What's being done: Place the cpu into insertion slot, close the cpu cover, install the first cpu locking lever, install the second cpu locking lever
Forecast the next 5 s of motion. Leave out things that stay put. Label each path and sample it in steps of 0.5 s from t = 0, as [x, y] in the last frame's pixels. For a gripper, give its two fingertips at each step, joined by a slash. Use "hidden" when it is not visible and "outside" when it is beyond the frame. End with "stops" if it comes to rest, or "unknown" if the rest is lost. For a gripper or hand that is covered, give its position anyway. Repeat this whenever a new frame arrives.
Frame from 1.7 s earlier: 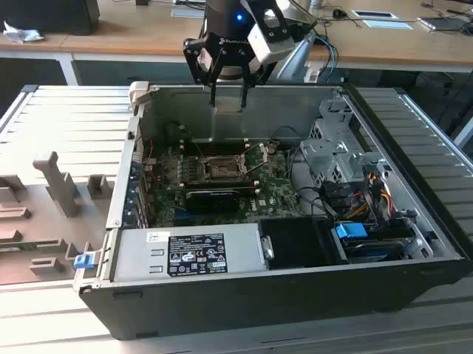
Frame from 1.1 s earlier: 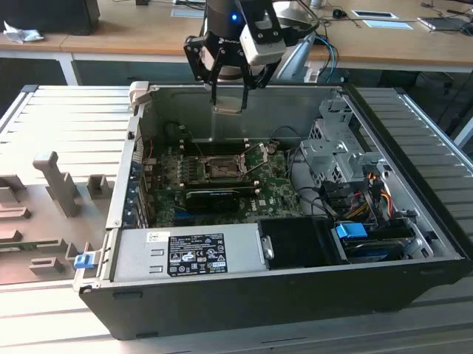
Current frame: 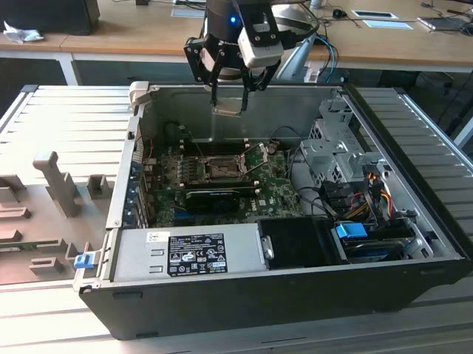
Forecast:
gripper: [243, 119]/[217, 116] [243, 119]/[218, 115] [244, 121]/[219, 115] [244, 122]/[220, 115] [245, 123]/[221, 115] [245, 124]/[223, 115] [245, 125]/[224, 115] stops

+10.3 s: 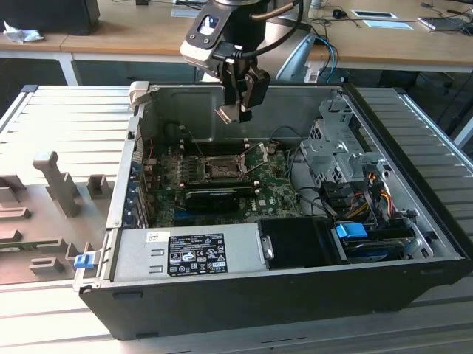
silver CPU chip: [234, 113] [234, 114] [234, 116] [233, 120] [233, 124] [232, 128] [231, 131] [231, 133] stops
gripper: [244, 132]/[231, 117] [244, 133]/[232, 118] [243, 135]/[234, 119] [241, 139]/[233, 123] [241, 143]/[233, 126] [241, 146]/[233, 130] [240, 150]/[233, 133] [240, 152]/[233, 136] stops

